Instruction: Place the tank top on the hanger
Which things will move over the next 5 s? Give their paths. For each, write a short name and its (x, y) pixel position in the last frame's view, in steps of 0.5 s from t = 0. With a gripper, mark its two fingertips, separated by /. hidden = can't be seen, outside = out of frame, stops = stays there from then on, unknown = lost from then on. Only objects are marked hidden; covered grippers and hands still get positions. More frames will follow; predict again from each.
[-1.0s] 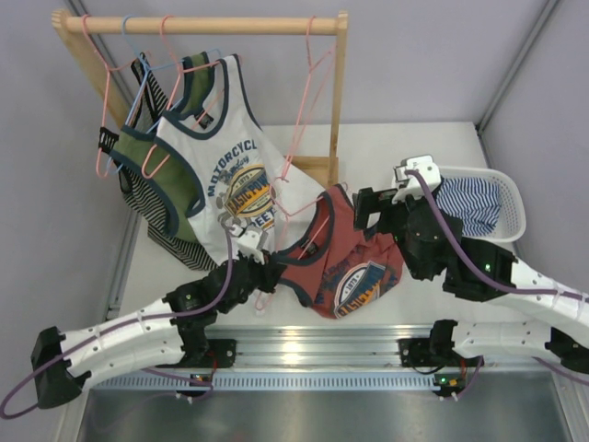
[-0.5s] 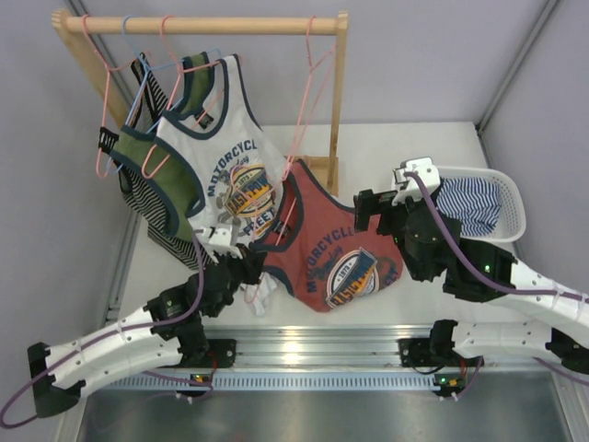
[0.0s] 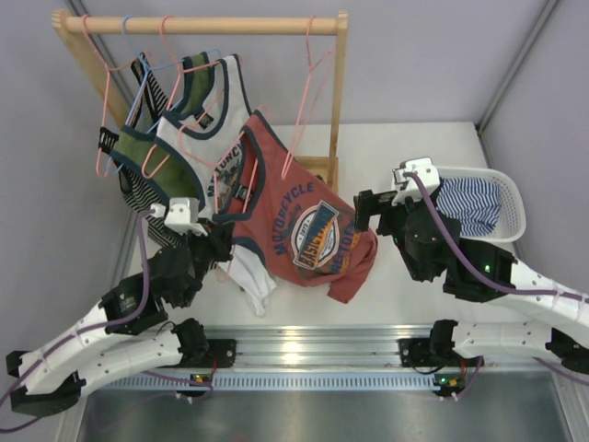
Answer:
red tank top: (297, 217) (264, 189) (235, 172) (253, 197) (266, 211) (262, 198) (262, 187) (263, 179) stops
pink hanger: (230, 180) (186, 143) (160, 114) (202, 142) (232, 152) (227, 118) (224, 100) (220, 85) (221, 86) (224, 94) (220, 96)
robot's left gripper: (230, 221)/(231, 221) (196, 189)/(198, 189) (170, 167)/(172, 167) (206, 189)/(208, 190) (225, 188)/(227, 188) (221, 155)/(223, 155) (219, 139)/(221, 139) (217, 125)/(219, 125) (219, 121)/(221, 121) (221, 130)/(223, 130) (205, 127)/(223, 127)
robot's right gripper: (356, 196)/(400, 187) (354, 196)/(398, 187) (352, 197)/(396, 188) (350, 198)/(394, 188) (352, 202)/(394, 192) (354, 203)/(397, 193) (353, 203)/(396, 193) (348, 205)/(390, 194) stops

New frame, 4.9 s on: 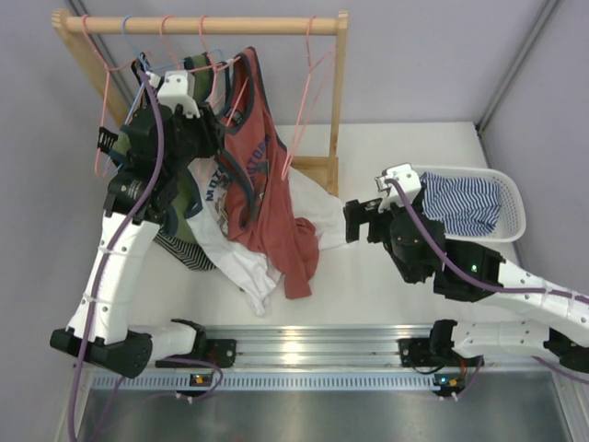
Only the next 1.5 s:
robot's left gripper: (206, 127)/(223, 127) (185, 127)/(205, 127) (204, 166)/(225, 169) (223, 222)/(240, 225)
robot's right gripper: (346, 207)/(387, 195) (343, 212)/(383, 198) (346, 221)/(385, 208) (344, 229)/(382, 217)

